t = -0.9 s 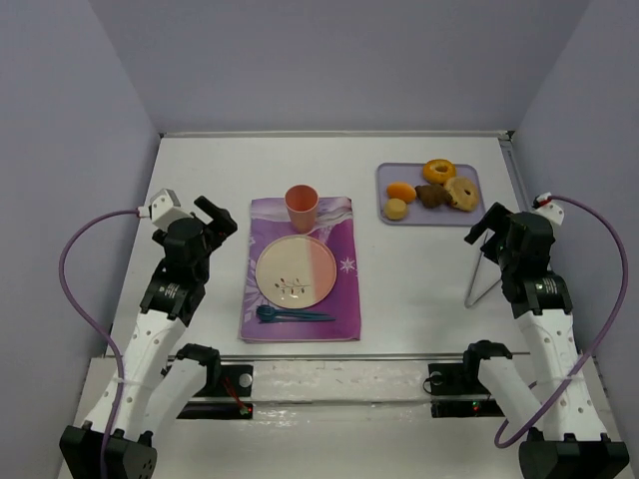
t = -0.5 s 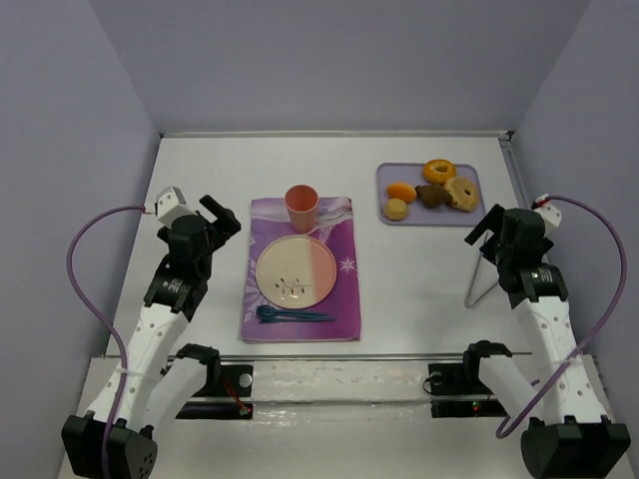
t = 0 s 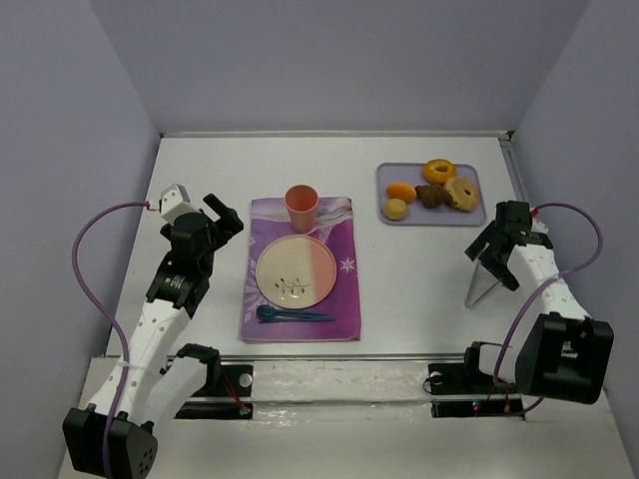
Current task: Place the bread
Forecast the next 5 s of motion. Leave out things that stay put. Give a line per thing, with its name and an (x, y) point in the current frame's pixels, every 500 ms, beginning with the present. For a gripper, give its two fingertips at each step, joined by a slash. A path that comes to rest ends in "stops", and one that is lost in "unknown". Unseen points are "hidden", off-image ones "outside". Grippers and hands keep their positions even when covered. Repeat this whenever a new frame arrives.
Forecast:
metal tongs: (489, 269) (489, 269) (492, 265) (497, 254) (444, 218) (418, 226) (417, 225) (415, 224) (386, 229) (345, 251) (330, 268)
small round yellow bun: (395, 209) (395, 209) (395, 209) (395, 209) (395, 209) (395, 209) (397, 209) (400, 208) (362, 213) (313, 242) (301, 269)
robot's right gripper: (476, 260)/(504, 283) (468, 268)/(496, 287) (473, 262)/(492, 277) (487, 261)/(493, 266) (441, 226)/(447, 227) (409, 234)/(422, 235) (415, 230)/(433, 232) (410, 234)/(428, 235) (412, 222)/(423, 222) (347, 265)/(355, 259) (332, 283)/(345, 275)

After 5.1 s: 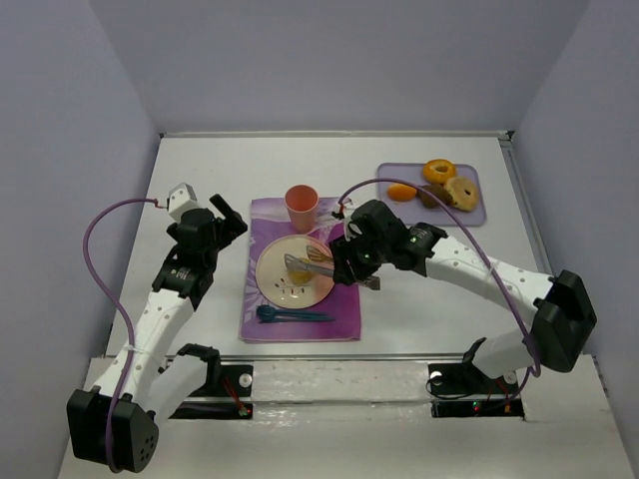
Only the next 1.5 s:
metal tongs: (329, 268) (368, 244) (412, 274) (426, 293)
robot's right gripper: (333, 280)/(346, 272) (373, 248)/(387, 246) (418, 283)/(438, 288) (411, 282)/(446, 292)

